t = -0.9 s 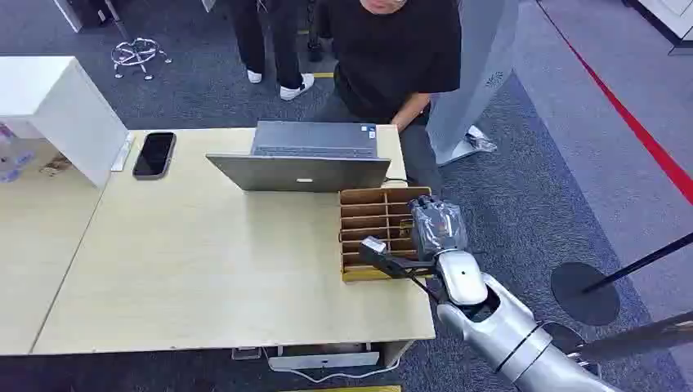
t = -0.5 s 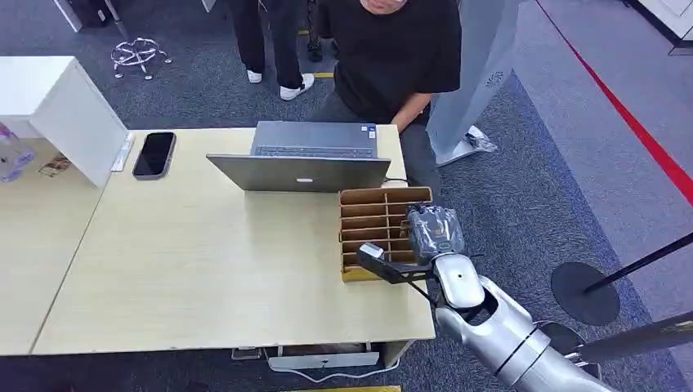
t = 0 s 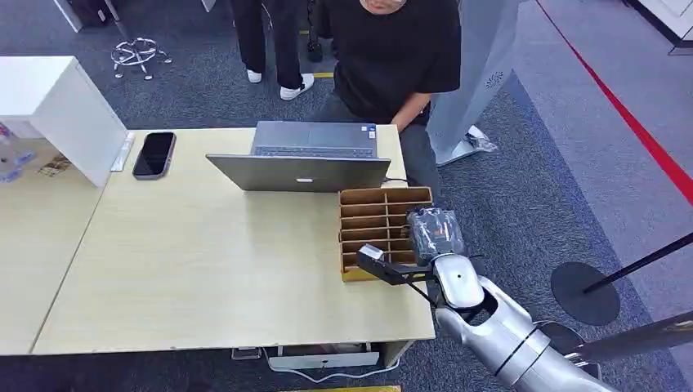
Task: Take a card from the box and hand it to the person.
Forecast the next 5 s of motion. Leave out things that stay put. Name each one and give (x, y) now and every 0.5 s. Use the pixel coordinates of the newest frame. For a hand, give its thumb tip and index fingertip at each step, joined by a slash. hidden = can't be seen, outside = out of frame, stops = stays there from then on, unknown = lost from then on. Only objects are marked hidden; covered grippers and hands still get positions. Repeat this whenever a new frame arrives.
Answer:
small yellow card: (410, 227) (410, 227) hidden hidden hidden hidden (423, 158) (424, 157) (420, 164) stops
five-fingered robot hand: (413, 231)/(412, 220) (413, 231)/(412, 220) (409, 217)/(406, 204) (404, 195)/(397, 179) (407, 161)/(403, 144) (418, 149)/(416, 130) (421, 153)/(423, 134) (420, 164)/(424, 122) (424, 167)/(435, 106) (419, 186)/(441, 114) (403, 226)/(433, 156)
human hand on the left: outside outside outside outside (318, 105)/(312, 107) (318, 118)/(312, 123) (317, 119)/(311, 127) (317, 118)/(311, 127) (317, 118)/(311, 127) (319, 118)/(312, 126) (324, 118)/(316, 126)
human hand on the right: (391, 128)/(393, 136) (391, 128)/(393, 136) (391, 128)/(393, 137) (391, 129)/(393, 138) (400, 132)/(404, 142) (425, 132)/(431, 145) (426, 148)/(422, 160) (427, 154)/(421, 169) (426, 157)/(421, 176) (422, 160)/(418, 180) (422, 157)/(419, 174)

